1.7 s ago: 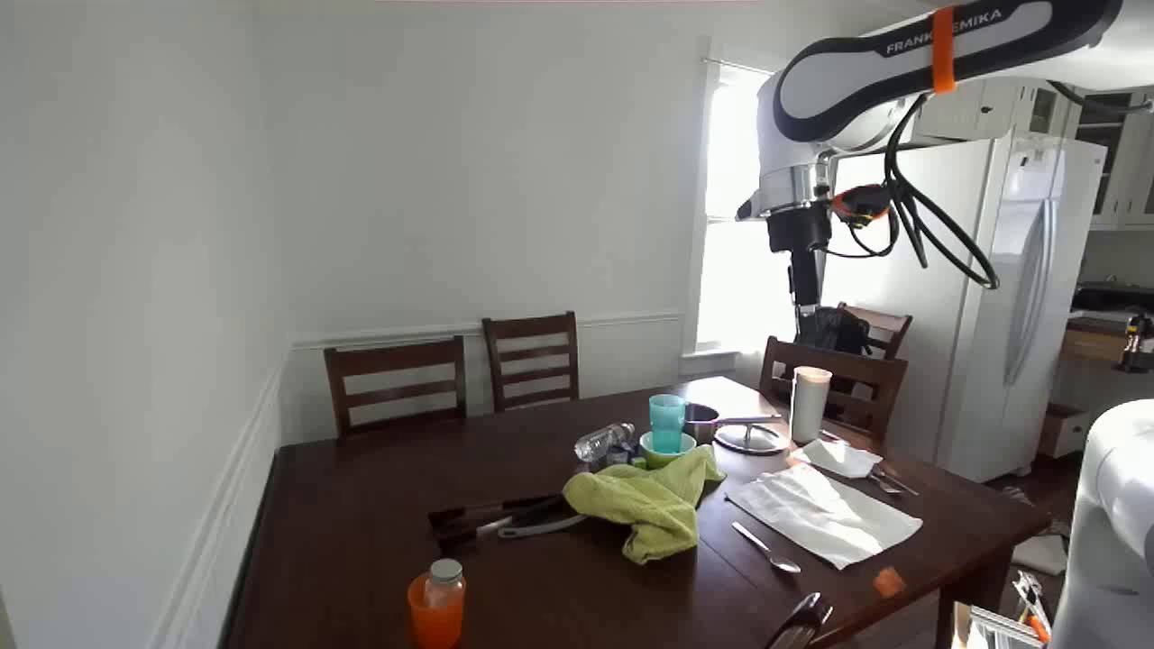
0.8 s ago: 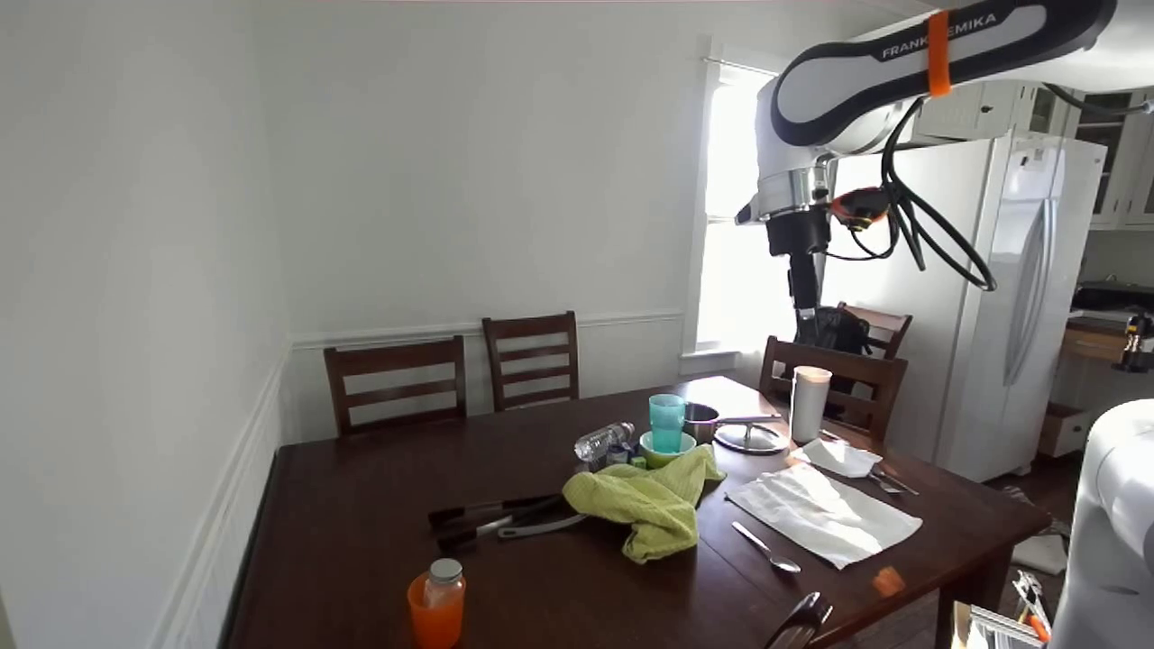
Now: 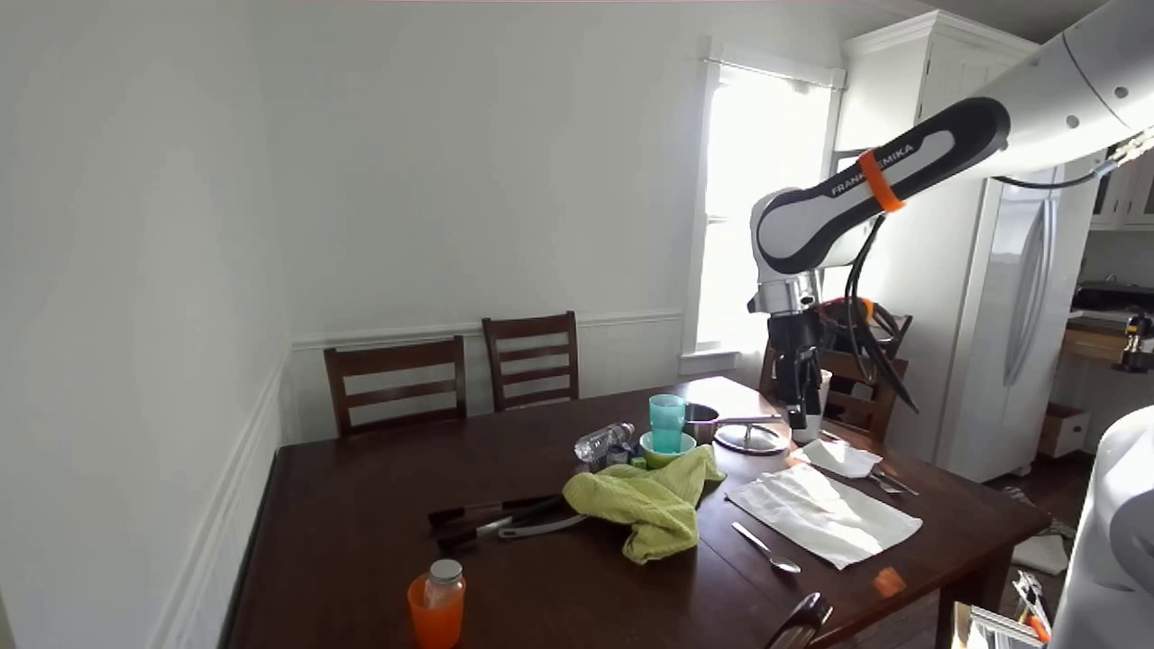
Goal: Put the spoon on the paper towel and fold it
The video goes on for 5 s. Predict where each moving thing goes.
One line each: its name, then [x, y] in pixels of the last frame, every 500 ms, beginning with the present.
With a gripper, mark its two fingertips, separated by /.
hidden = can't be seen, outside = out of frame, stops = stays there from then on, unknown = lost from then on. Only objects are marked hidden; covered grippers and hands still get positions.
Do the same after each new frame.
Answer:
gripper: [814, 413]/[799, 427] [807, 446]/[787, 463] [807, 447]/[786, 463] [807, 452]/[781, 469] [805, 471]/[772, 487] [786, 488]/[752, 502] [783, 517]/[746, 529] [781, 517]/[744, 530] [784, 532]/[747, 545] [780, 545]/[751, 556] [765, 549]/[755, 553]

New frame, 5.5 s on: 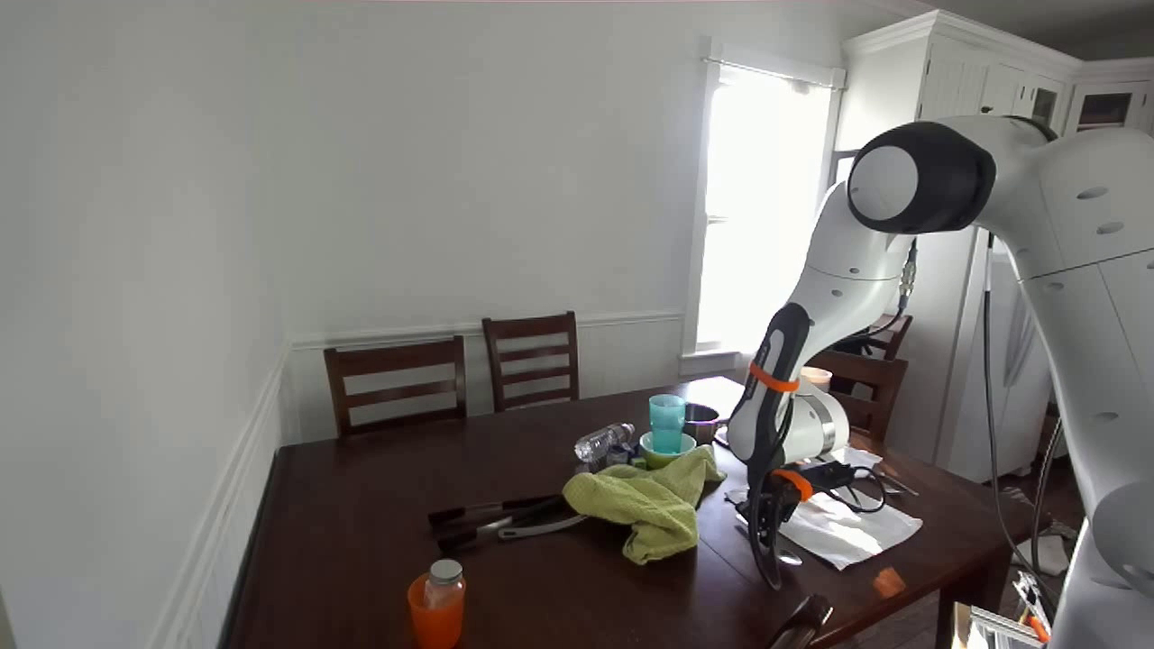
metal spoon: [770, 543] [790, 504] stops
gripper: [768, 541]/[765, 542] [792, 508]/[789, 509] [801, 502]/[798, 503] [800, 502]/[797, 503] [803, 504]/[800, 505] [811, 507]/[808, 508] [807, 505]/[804, 506] [805, 512]/[803, 513] [802, 510]/[799, 511] [801, 508]/[797, 510] [809, 496]/[789, 504]

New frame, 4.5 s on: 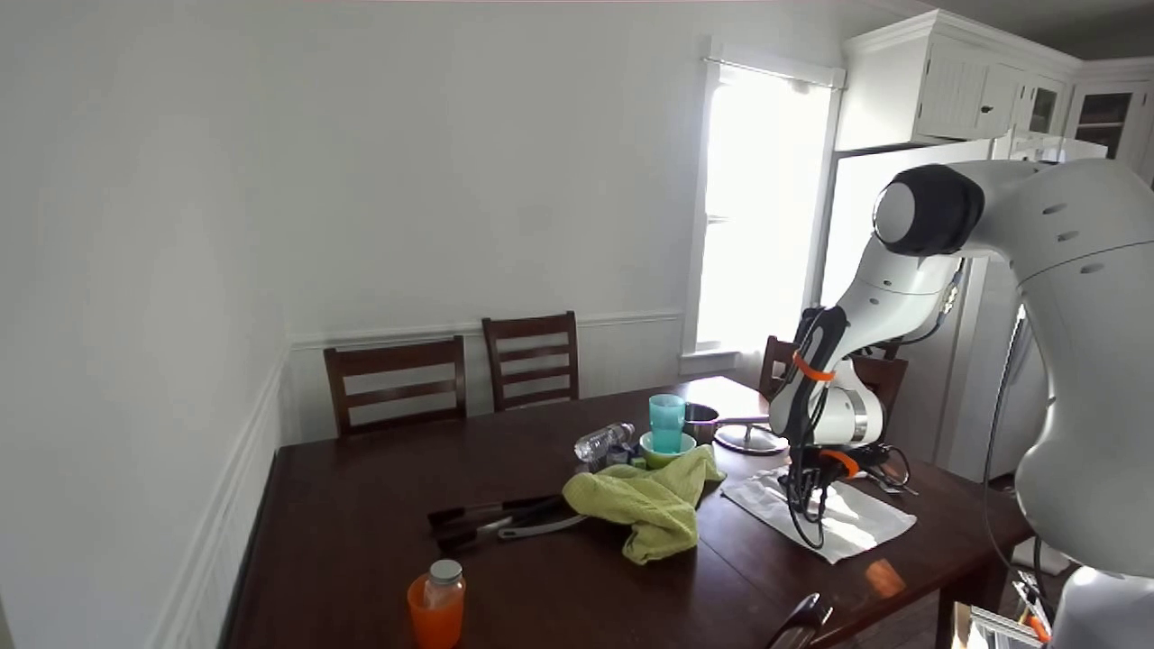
gripper: [801, 508]/[796, 510] [809, 494]/[788, 502] [816, 467]/[786, 479] [820, 454]/[790, 465] [819, 456]/[789, 468] [803, 465]/[772, 477] [793, 476]/[762, 489] [794, 476]/[762, 489] [780, 485]/[748, 497] [771, 493]/[738, 504] [760, 488]/[729, 496]

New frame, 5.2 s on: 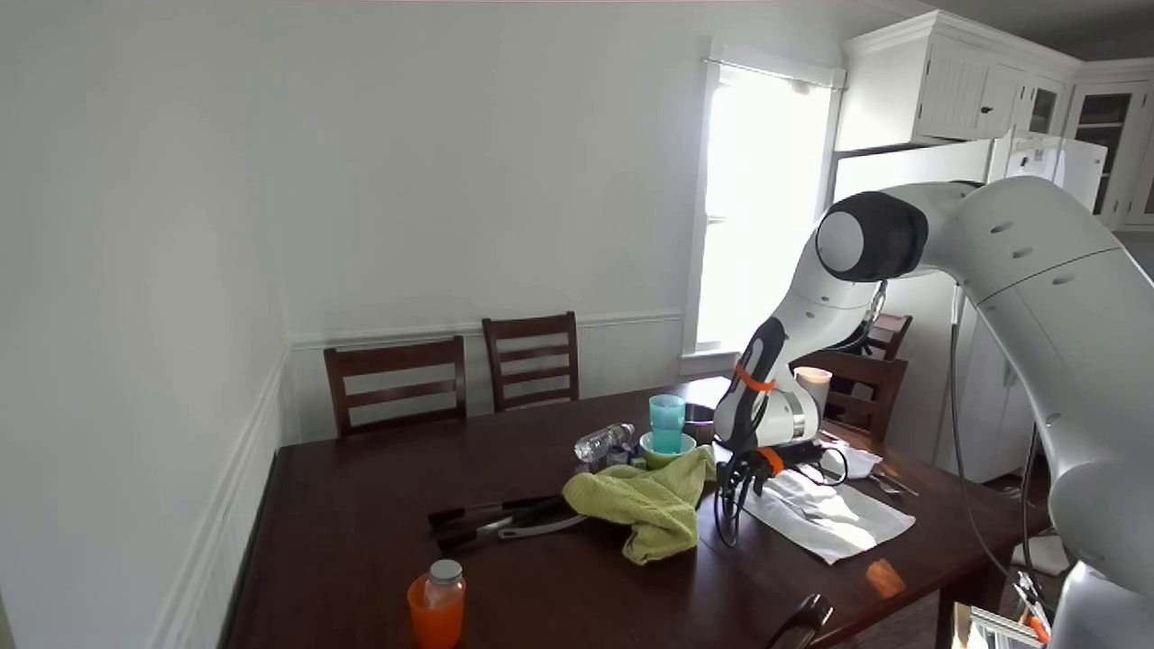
gripper: [756, 491]/[730, 498] [761, 489]/[728, 500] [769, 498]/[738, 510] [781, 510]/[750, 523] [775, 513]/[755, 520] [771, 514]/[769, 515] [775, 501]/[773, 501] [783, 487]/[781, 488] [802, 481]/[800, 481] stops

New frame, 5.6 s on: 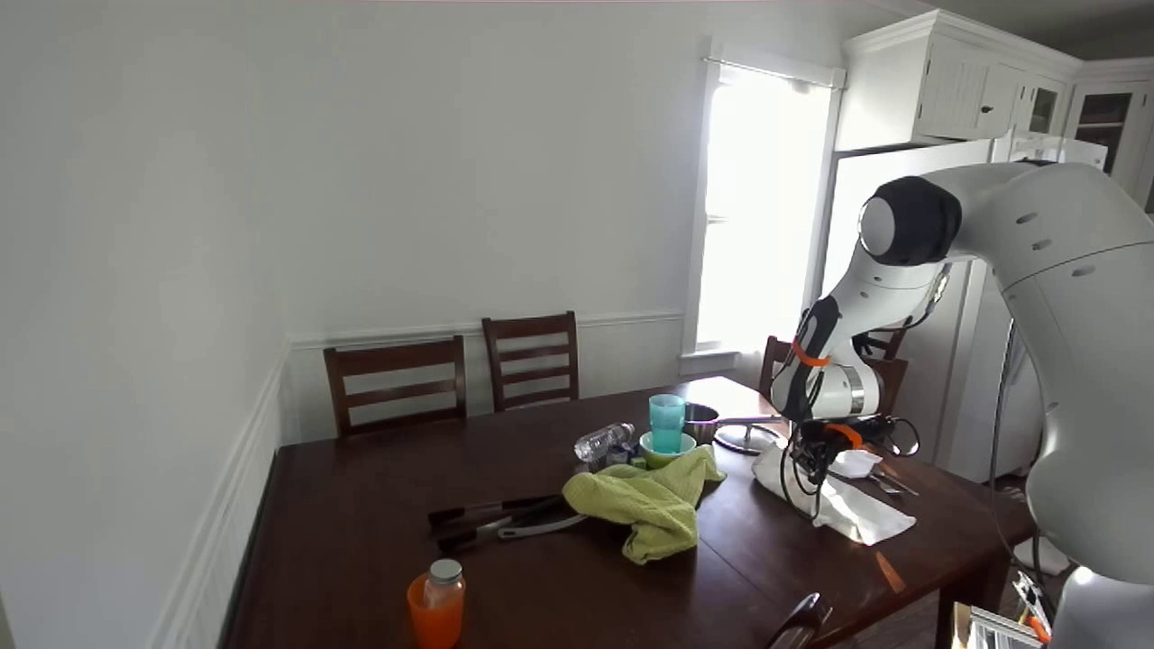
gripper: [815, 481]/[814, 482] [835, 479]/[822, 486] [862, 469]/[832, 481] [870, 471]/[835, 477] [879, 476]/[844, 481] [873, 490]/[843, 494] [857, 491]/[846, 492] [844, 478]/[842, 478] [824, 466]/[822, 466] [806, 480]/[805, 480] [799, 491]/[789, 493]

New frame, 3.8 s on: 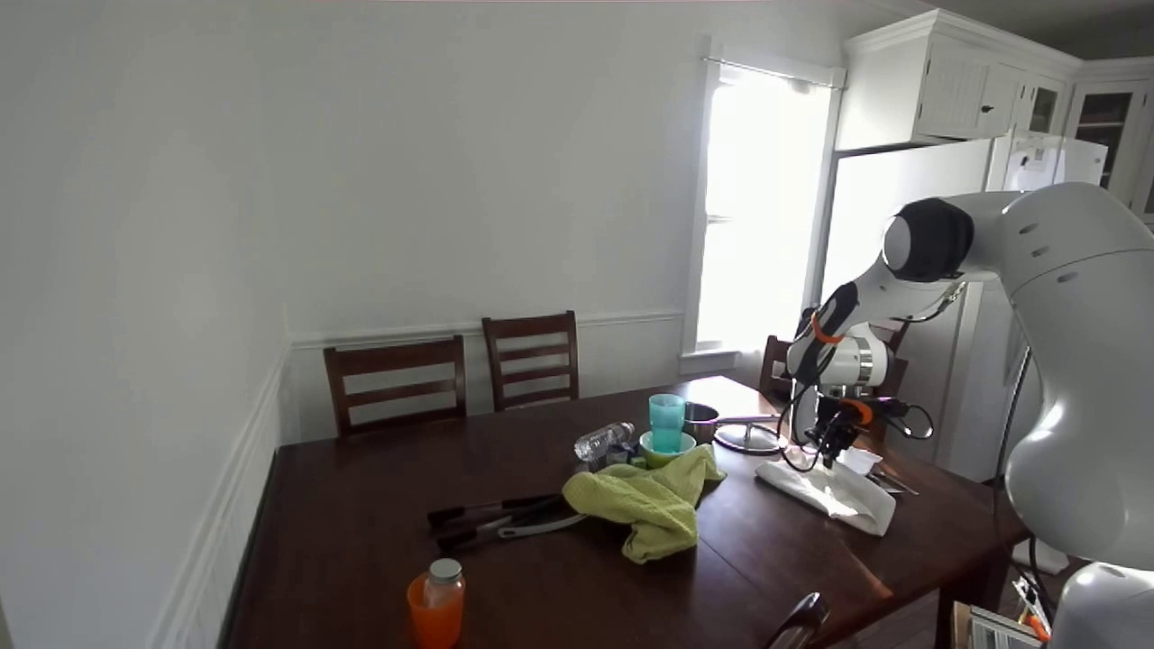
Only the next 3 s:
gripper: [831, 467]/[830, 467] [814, 473]/[812, 473] [798, 489]/[796, 490] [802, 492]/[780, 495] [804, 492]/[764, 495] [808, 479]/[768, 480] [828, 444]/[788, 446]

